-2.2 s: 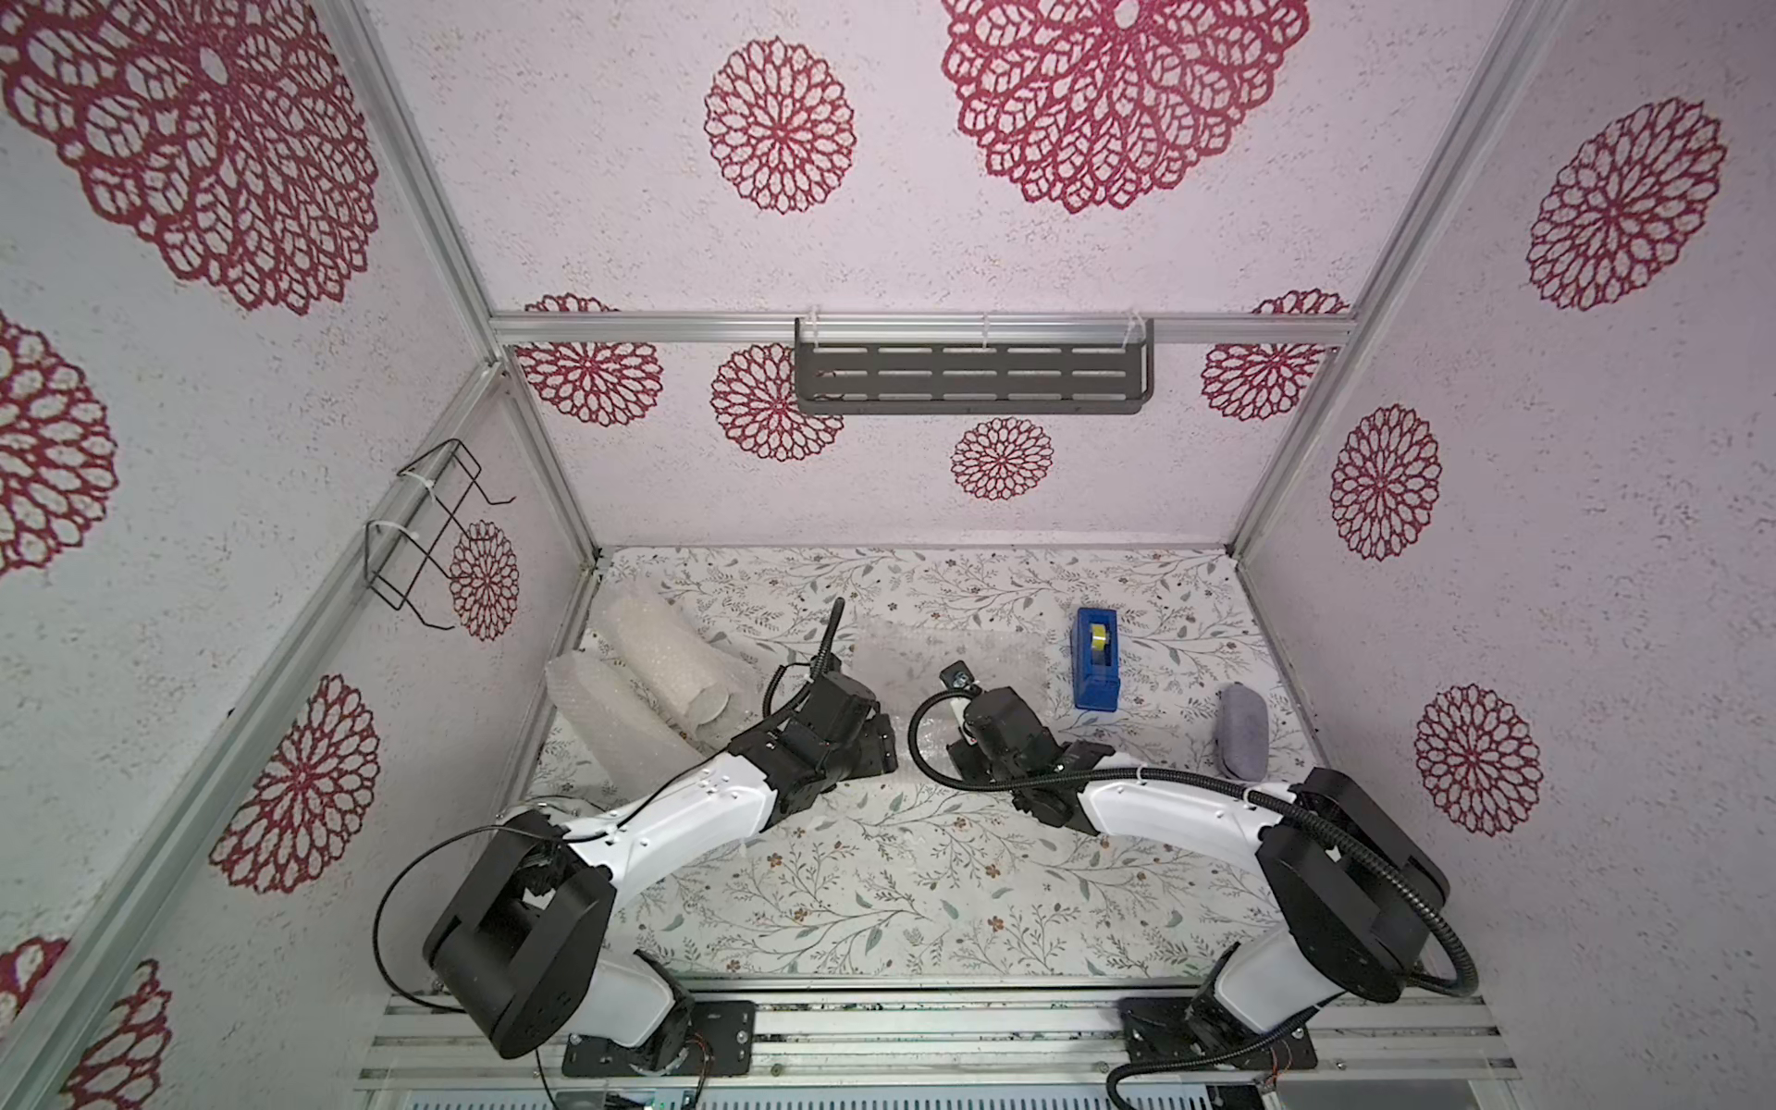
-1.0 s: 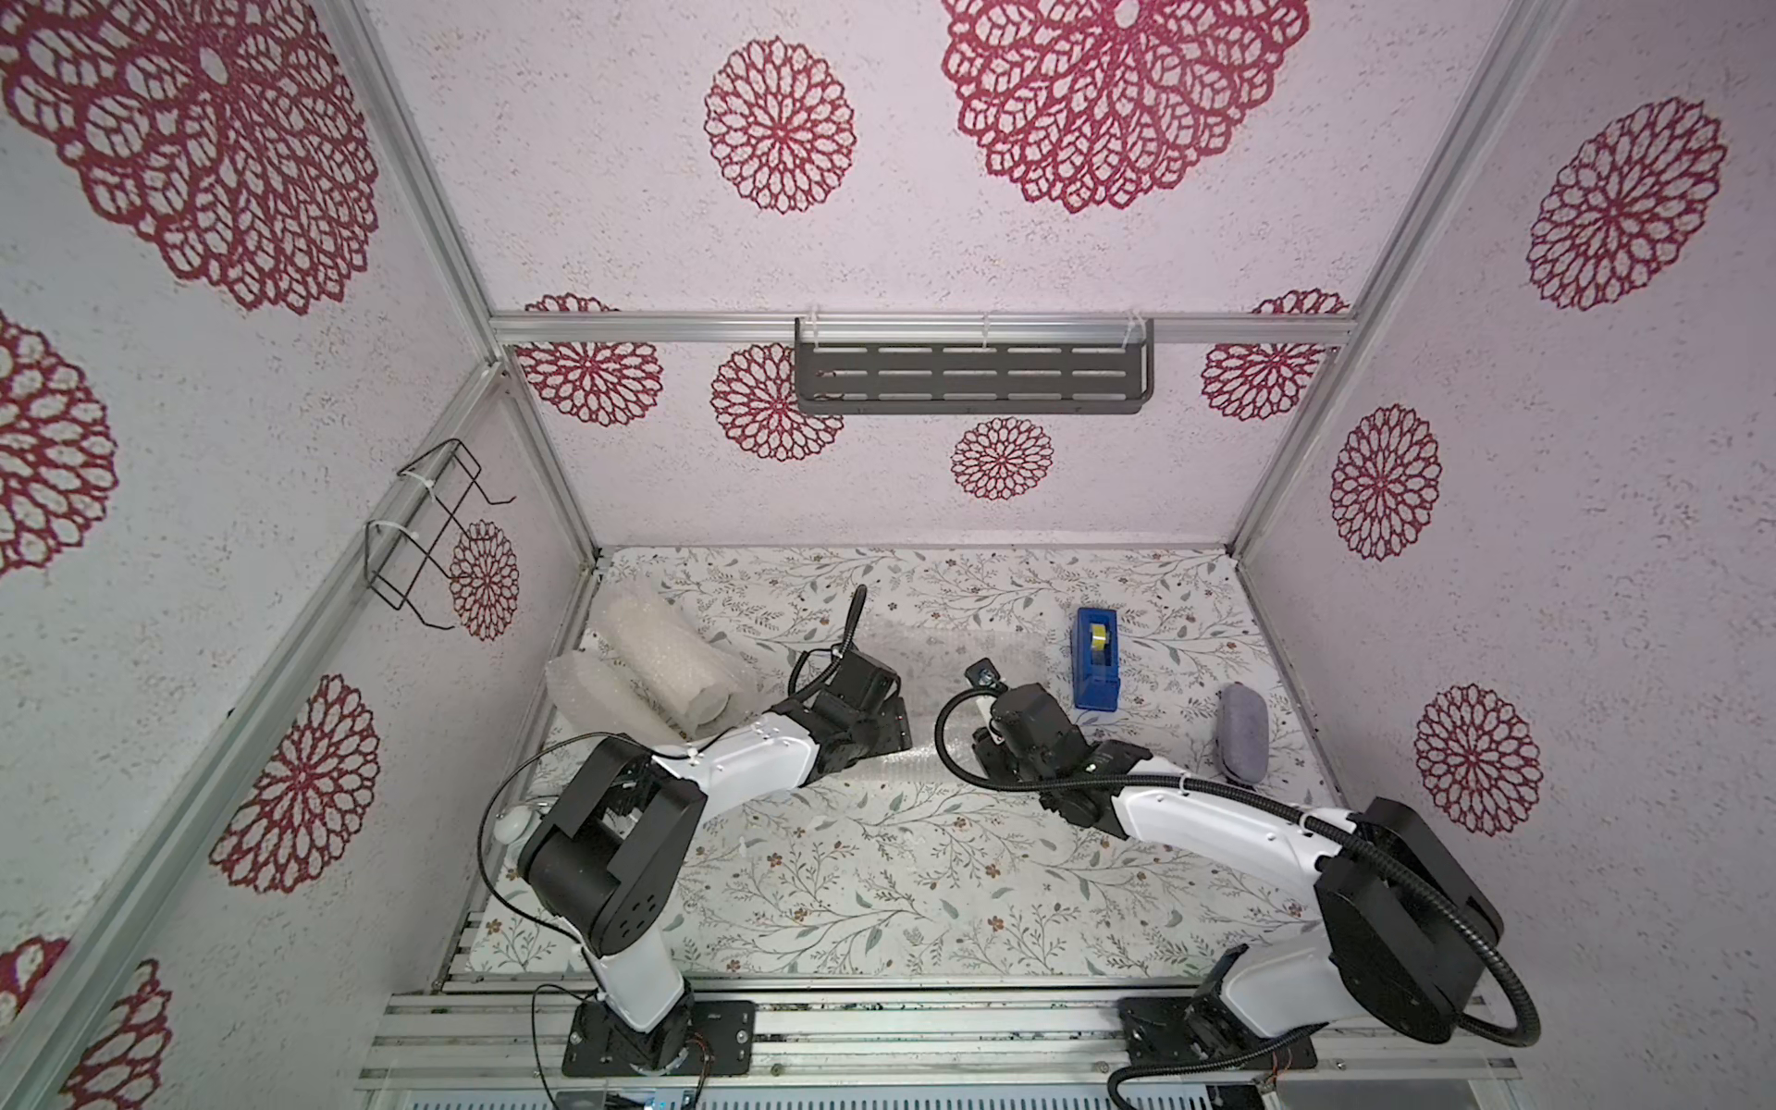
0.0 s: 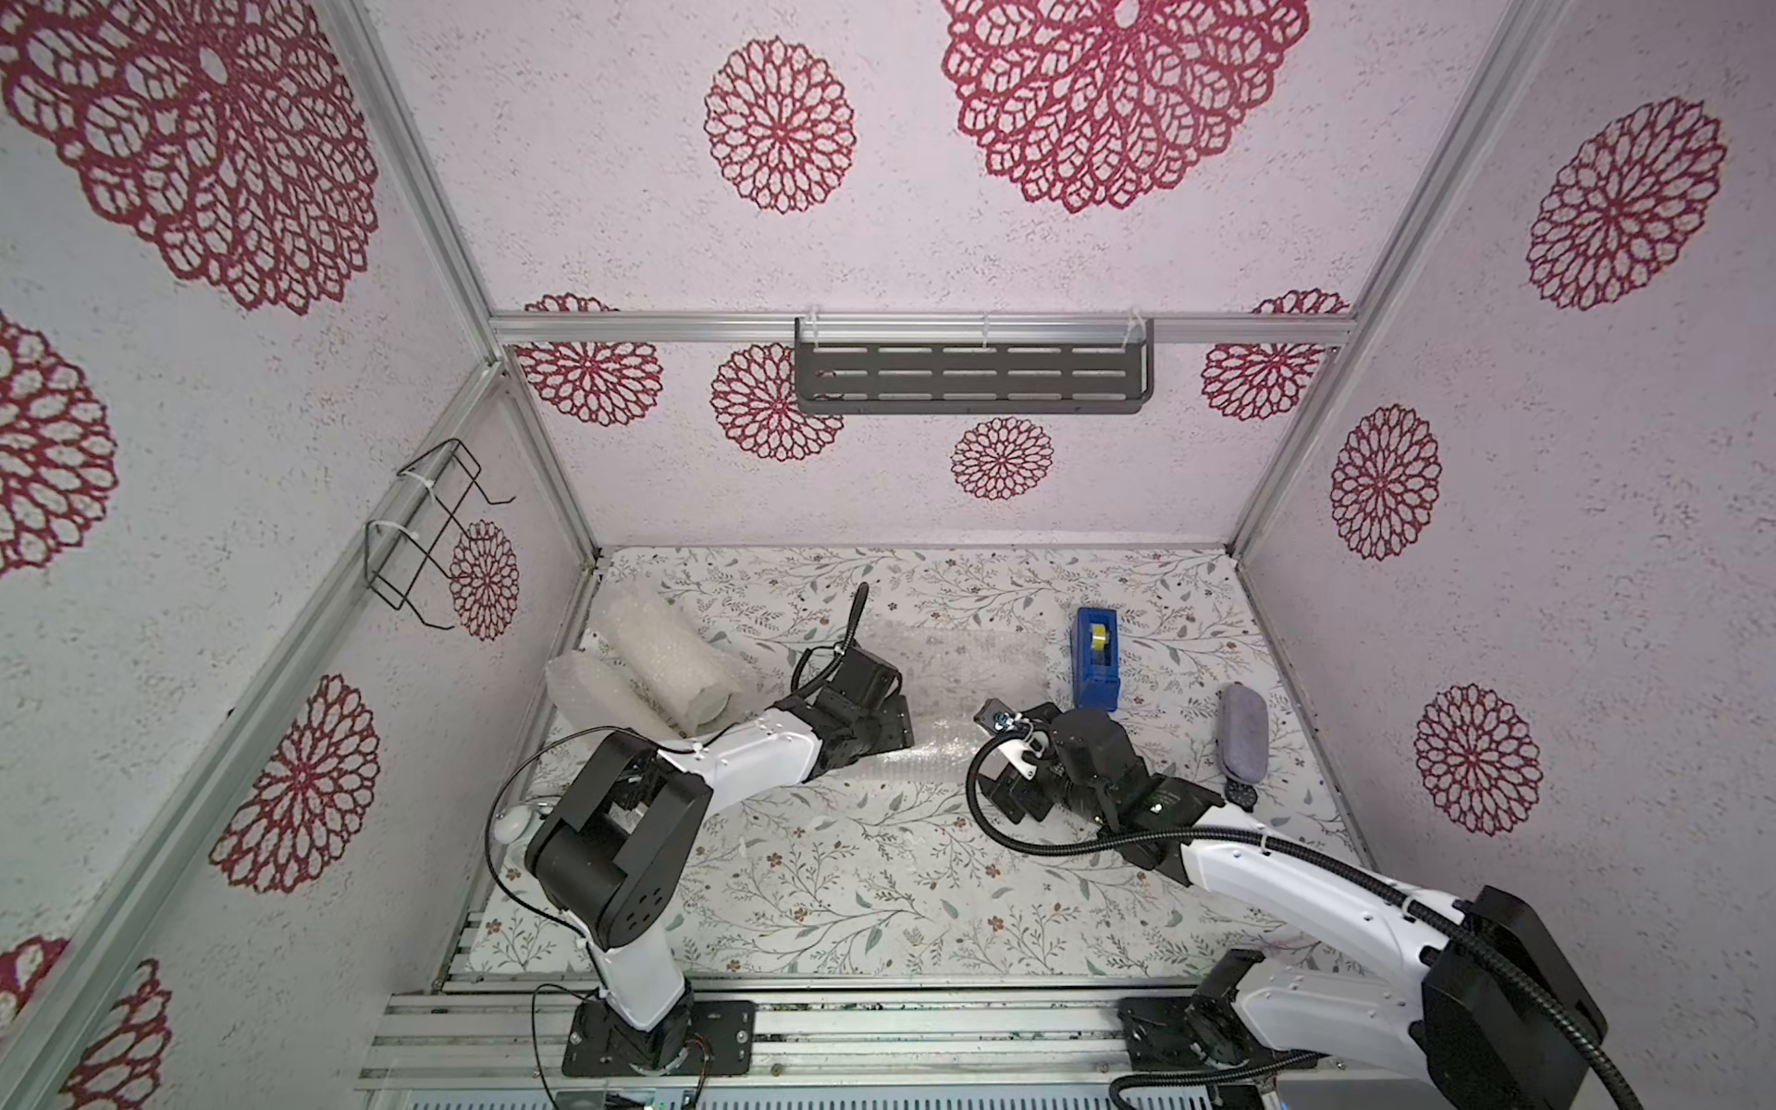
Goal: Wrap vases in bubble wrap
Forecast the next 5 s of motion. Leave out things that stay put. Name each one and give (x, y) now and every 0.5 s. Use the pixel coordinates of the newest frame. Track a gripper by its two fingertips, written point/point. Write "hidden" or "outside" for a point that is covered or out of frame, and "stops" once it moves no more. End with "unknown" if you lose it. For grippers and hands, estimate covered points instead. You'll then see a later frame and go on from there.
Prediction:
bubble wrap around vase: (927, 705) (927, 705) (927, 703) (927, 701) (927, 698) (933, 704) (943, 719) (932, 720) (910, 730) stops
robot's left gripper: (860, 733)/(908, 724) (861, 733)/(909, 723) (861, 731)/(908, 720) (858, 726)/(904, 713) (855, 723)/(901, 708) (821, 701)/(874, 681) (783, 703)/(841, 679) (803, 704)/(859, 679) (819, 701)/(872, 676) stops
robot's right gripper: (977, 774)/(1018, 719) (963, 789)/(982, 719) (961, 781)/(970, 712) (964, 778)/(971, 710) (965, 773)/(971, 708) (958, 767)/(971, 710) (936, 763)/(969, 720) (895, 755)/(941, 740) (875, 756)/(918, 753) stops

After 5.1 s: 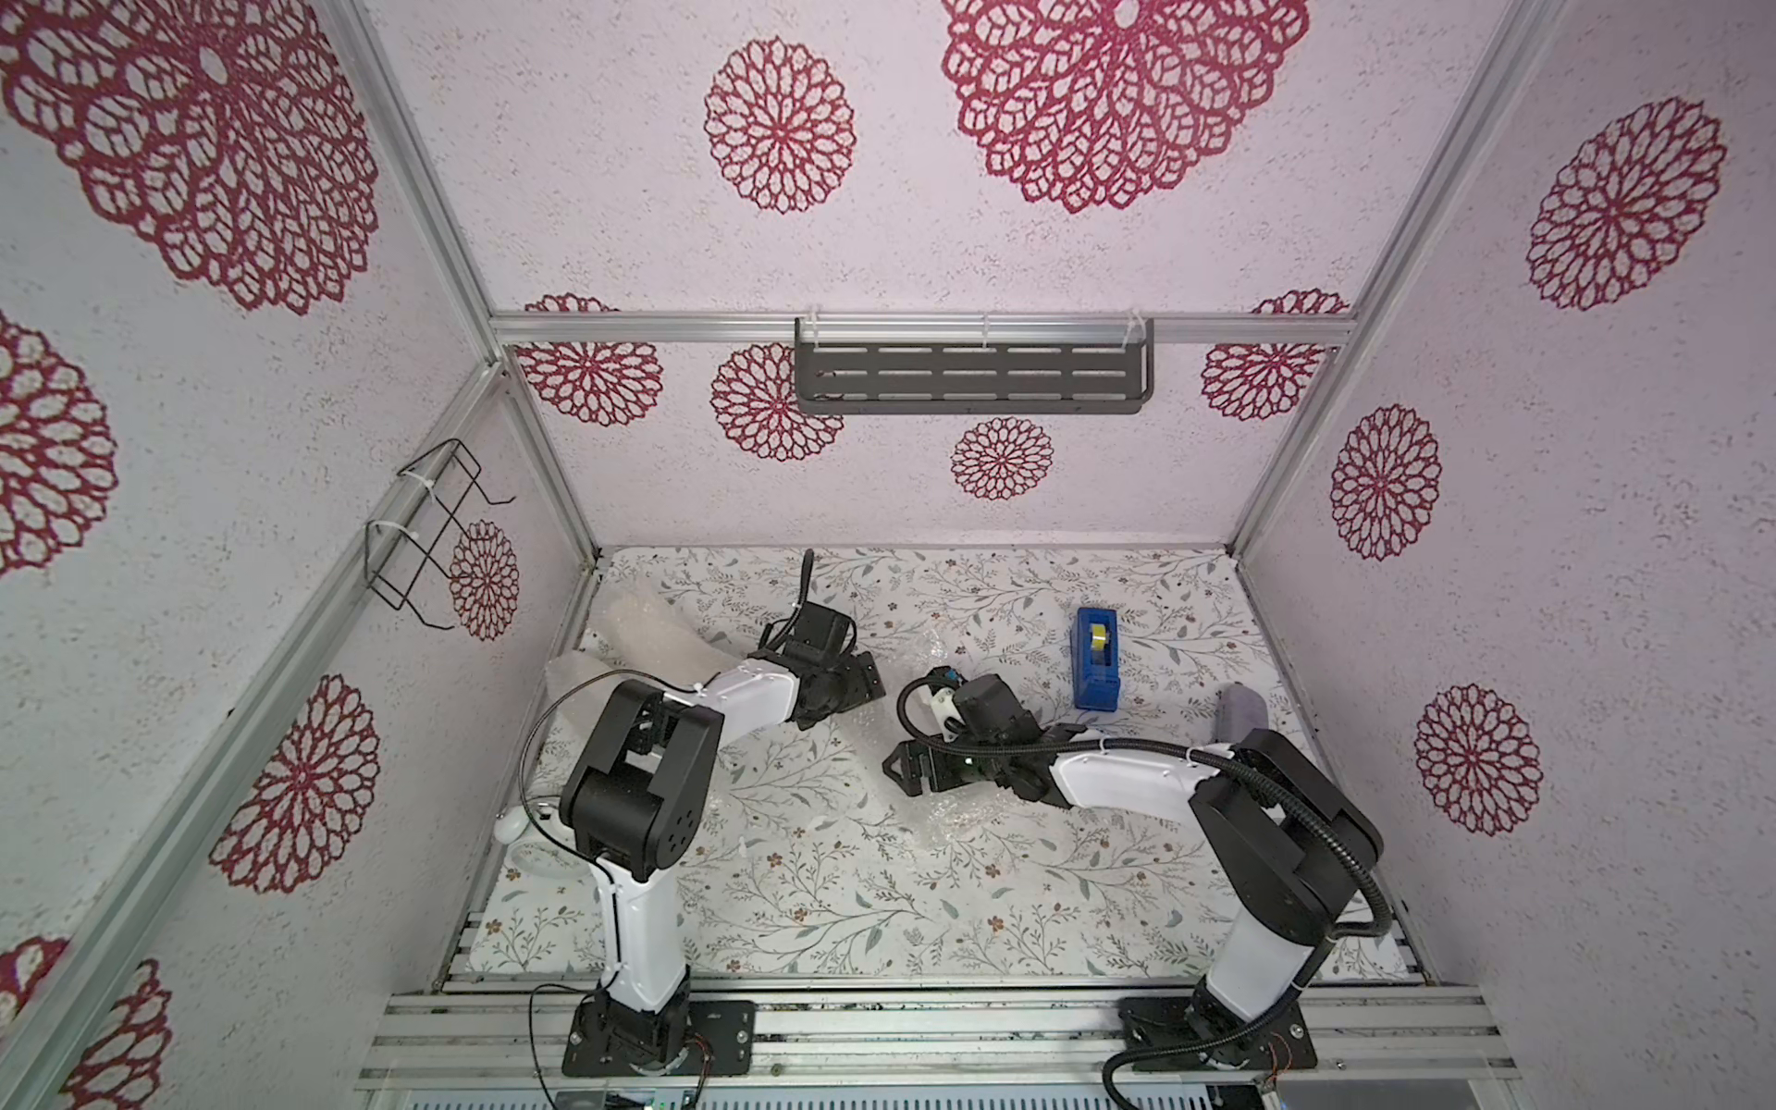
robot's left gripper: (823, 706)/(874, 683) (819, 708)/(870, 685) (819, 708)/(870, 685) (821, 708)/(871, 685) (821, 708)/(873, 685) (811, 680)/(868, 655) (817, 685)/(877, 660) (850, 709)/(902, 689) stops
robot's right gripper: (885, 769)/(937, 755) (913, 776)/(971, 760) (894, 755)/(953, 735) (894, 784)/(951, 764) (896, 786)/(950, 771) (905, 778)/(949, 782) (908, 769)/(942, 785) (906, 767)/(940, 784) (911, 767)/(954, 784) (935, 796)/(986, 806) (888, 787)/(951, 763)

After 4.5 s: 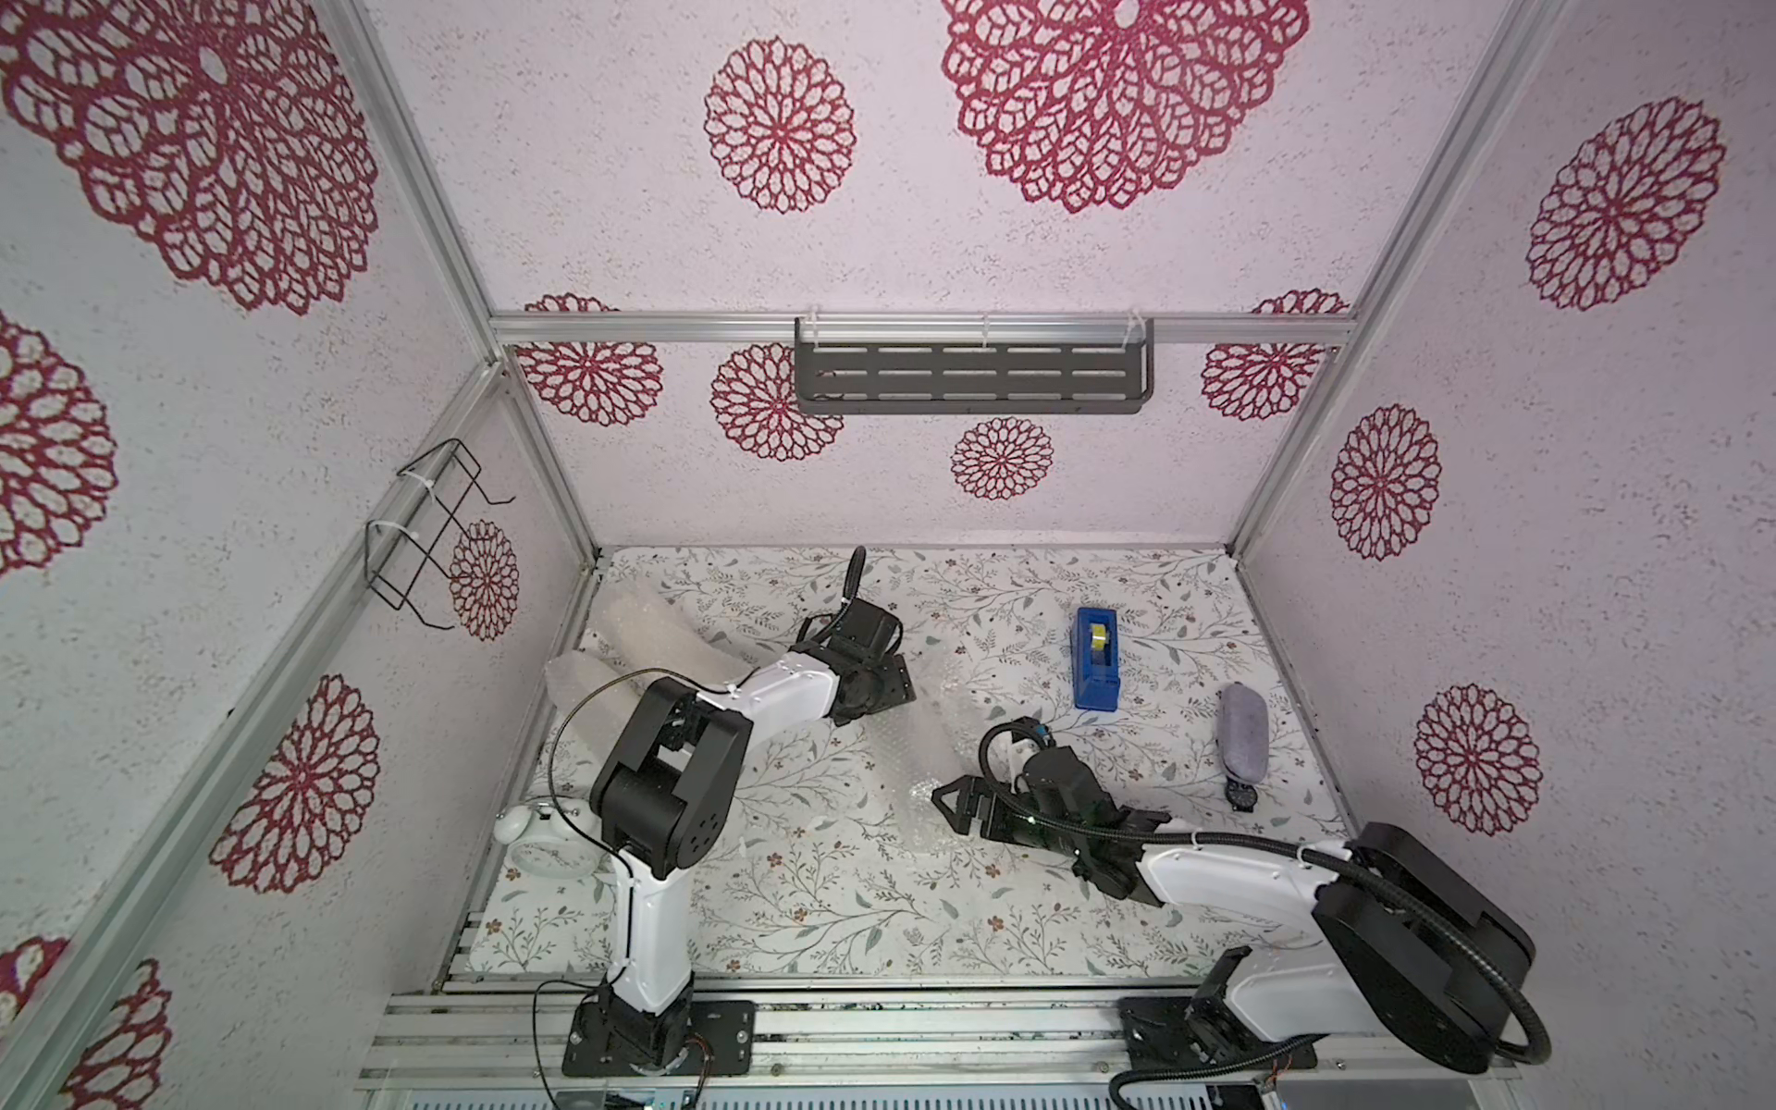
robot's left gripper: (856, 703)/(901, 686) (852, 701)/(898, 685) (851, 701)/(897, 684) (840, 701)/(898, 680) (823, 667)/(886, 650) (828, 706)/(889, 685) (863, 707)/(905, 691) stops
robot's right gripper: (935, 796)/(986, 806) (888, 787)/(951, 763) (881, 794)/(940, 760) (894, 786)/(950, 759) (900, 771)/(953, 761) (900, 757)/(943, 766) (896, 754)/(935, 768) (905, 771)/(957, 778) (980, 711)/(1030, 733) (951, 694)/(979, 706) (940, 702)/(948, 706)

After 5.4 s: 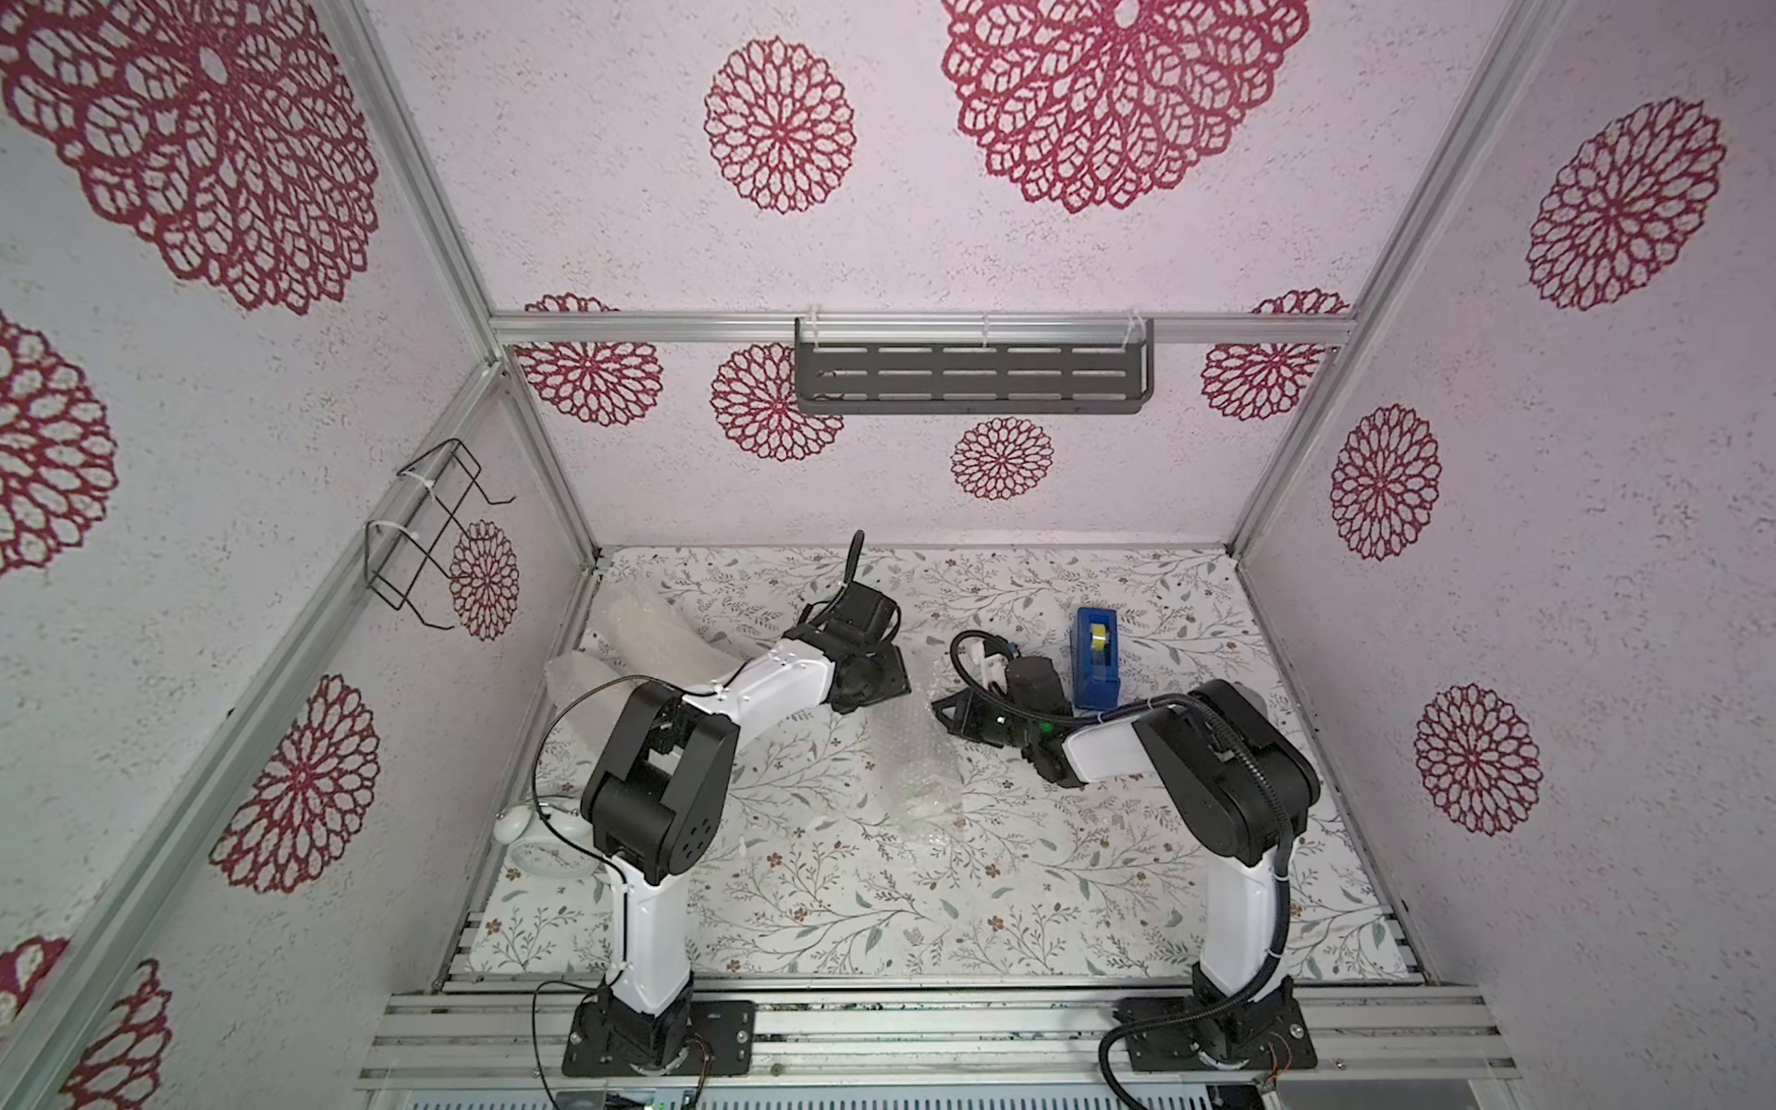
robot's left gripper: (864, 693)/(901, 680) (860, 699)/(900, 683) (862, 687)/(917, 663) (862, 677)/(908, 658) (864, 674)/(883, 666) (869, 669)/(879, 666) (879, 667)/(883, 665) (889, 664)/(892, 664) stops
robot's right gripper: (930, 707)/(932, 708) (913, 708)/(915, 708) (901, 708)/(903, 708) (888, 704)/(890, 704) (890, 705)/(902, 704) (963, 685)/(988, 684) (1114, 663)/(1139, 676) (1115, 649)/(1126, 661) (1100, 657)/(1110, 668) (1094, 652)/(1101, 661) (1094, 654)/(1095, 656)

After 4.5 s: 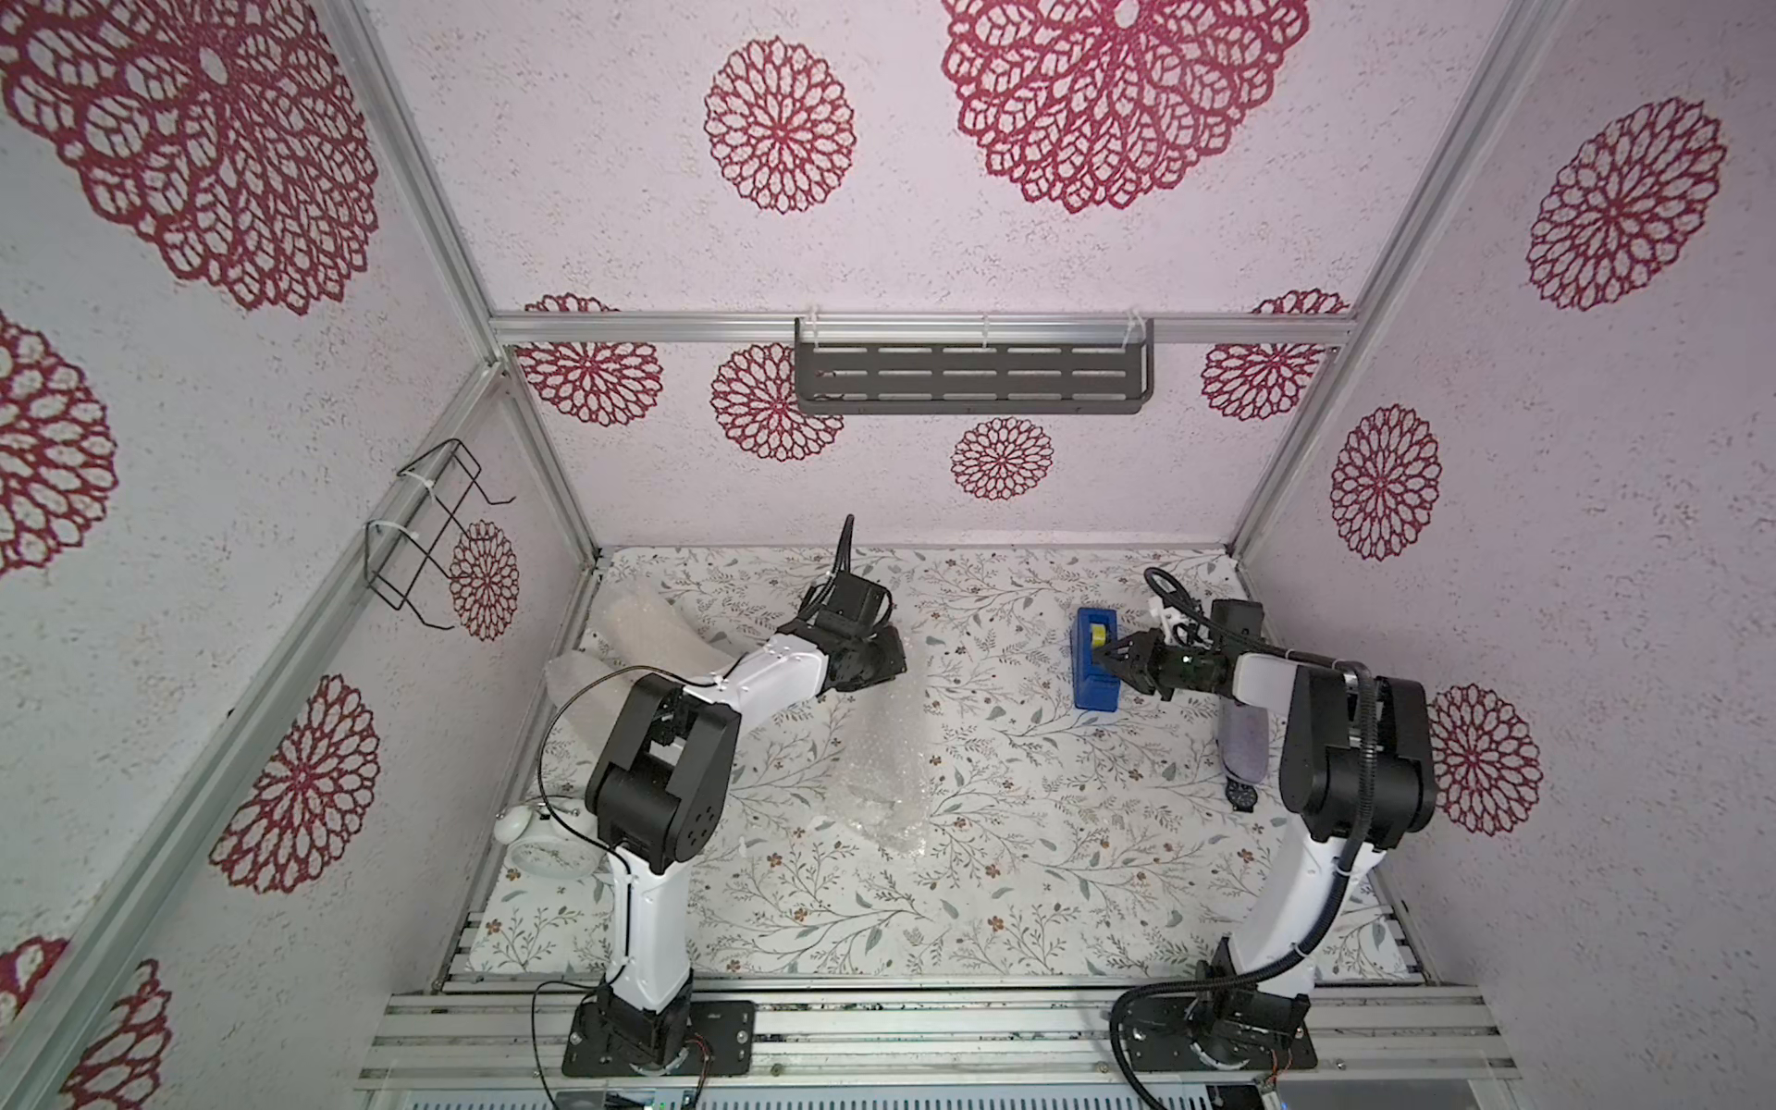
robot's left gripper: (893, 665)/(897, 664) (895, 664)/(899, 663) (895, 664)/(900, 662) (895, 664)/(900, 663) (895, 664)/(898, 663) (892, 664)/(895, 663) (892, 664)/(895, 663) (909, 668)/(911, 668) (929, 674)/(931, 674) stops
robot's right gripper: (1094, 652)/(1101, 661) (1094, 655)/(1095, 656) (1102, 648)/(1103, 649) (1122, 645)/(1124, 646) (1116, 721)/(1117, 722) (1091, 729)/(1092, 731) (1068, 730)/(1069, 732) (1012, 697)/(1013, 698) (958, 752)/(959, 751) (929, 753)/(930, 751) (933, 753)/(935, 752)

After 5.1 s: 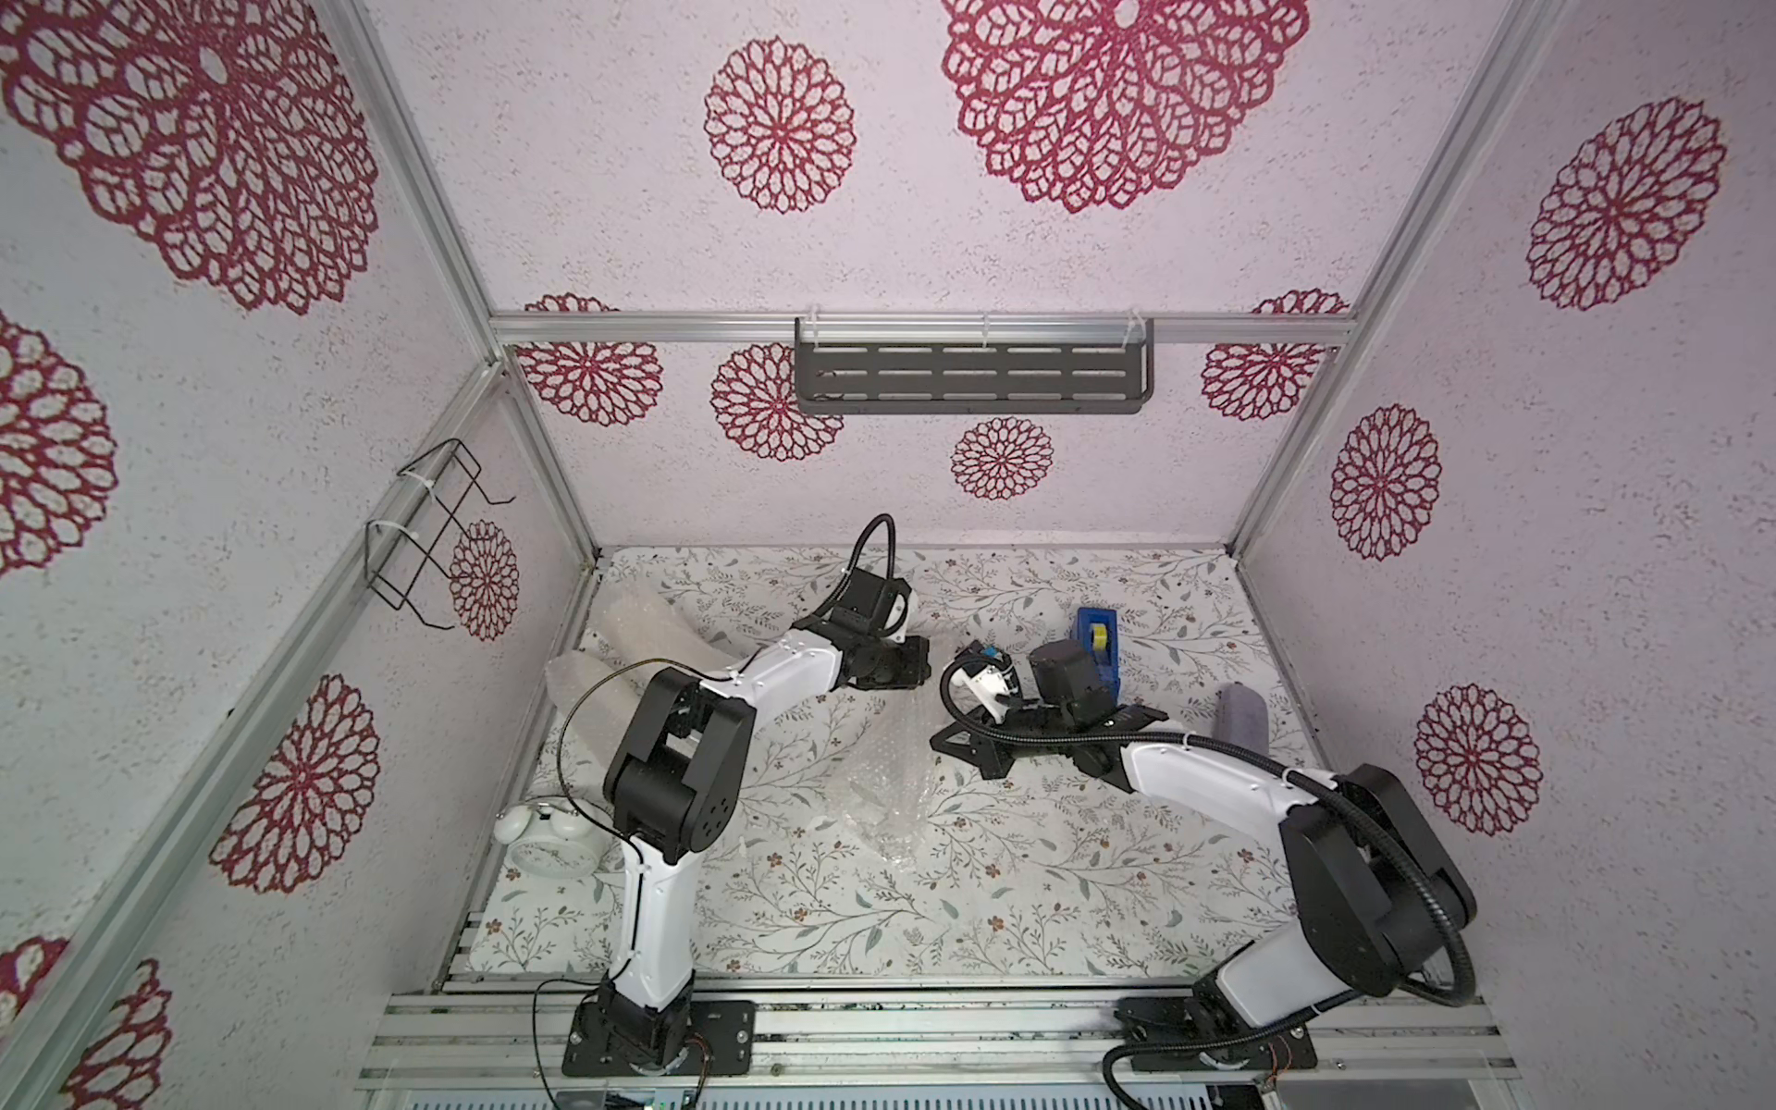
robot's right gripper: (931, 744)/(932, 743) (916, 747)/(917, 745) (942, 753)/(943, 752) (941, 757)/(942, 756) (930, 745)/(932, 744) (925, 745)/(938, 738) (912, 742)/(933, 729) (898, 750)/(943, 722) (919, 743)/(970, 728) (912, 739)/(946, 739) (896, 738)/(930, 740)

